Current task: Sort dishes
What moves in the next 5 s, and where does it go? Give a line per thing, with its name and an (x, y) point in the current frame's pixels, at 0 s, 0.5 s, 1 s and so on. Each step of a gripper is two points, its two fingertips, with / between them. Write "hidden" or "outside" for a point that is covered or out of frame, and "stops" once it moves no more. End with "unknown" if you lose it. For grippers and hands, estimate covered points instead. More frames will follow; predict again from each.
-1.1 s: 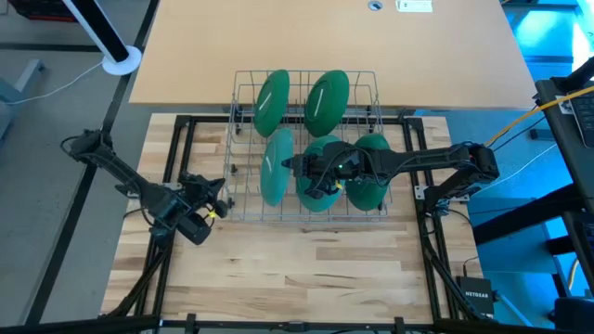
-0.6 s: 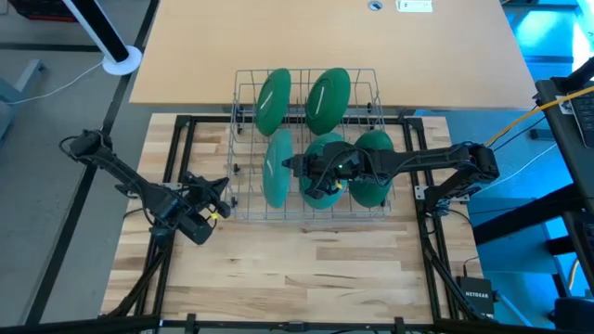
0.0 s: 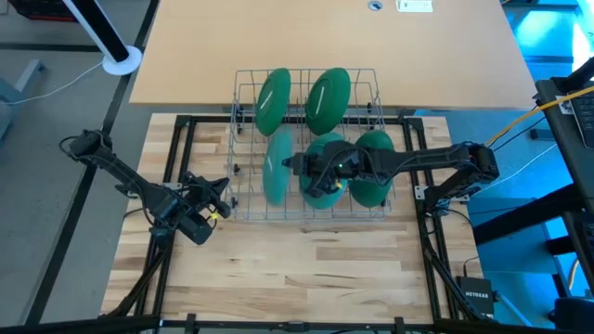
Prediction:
robot's left gripper: (229, 181)/(229, 181) (229, 181)/(229, 181) (229, 180)/(229, 180) (229, 179)/(229, 180) (229, 179)/(229, 179) (229, 179)/(229, 179) (229, 179)/(229, 179) (237, 182)/(237, 182) (265, 194)/(265, 194) (268, 187)/(268, 187) (240, 173)/(240, 173)
robot's right gripper: (285, 162)/(282, 162) (283, 170)/(281, 169) (293, 167)/(291, 166) (304, 156)/(302, 155) (346, 124)/(348, 119) (374, 161)/(374, 156) (377, 163)/(377, 158) (382, 159)/(383, 154) (385, 164)/(386, 160) (381, 176)/(382, 172) (387, 177)/(388, 173)

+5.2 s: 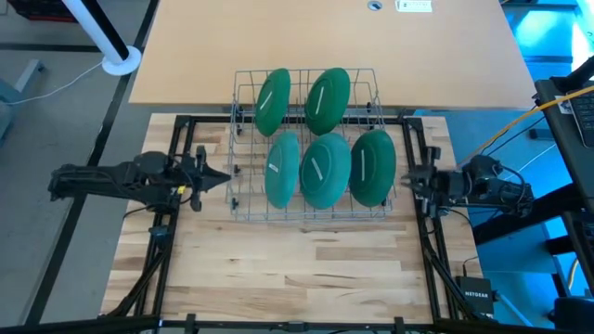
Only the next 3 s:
robot's left gripper: (233, 177)/(233, 177) (230, 185)/(230, 185) (231, 186)/(231, 186) stops
robot's right gripper: (399, 183)/(399, 178) (398, 193)/(398, 188) (396, 211)/(395, 207) (390, 212)/(389, 208) stops

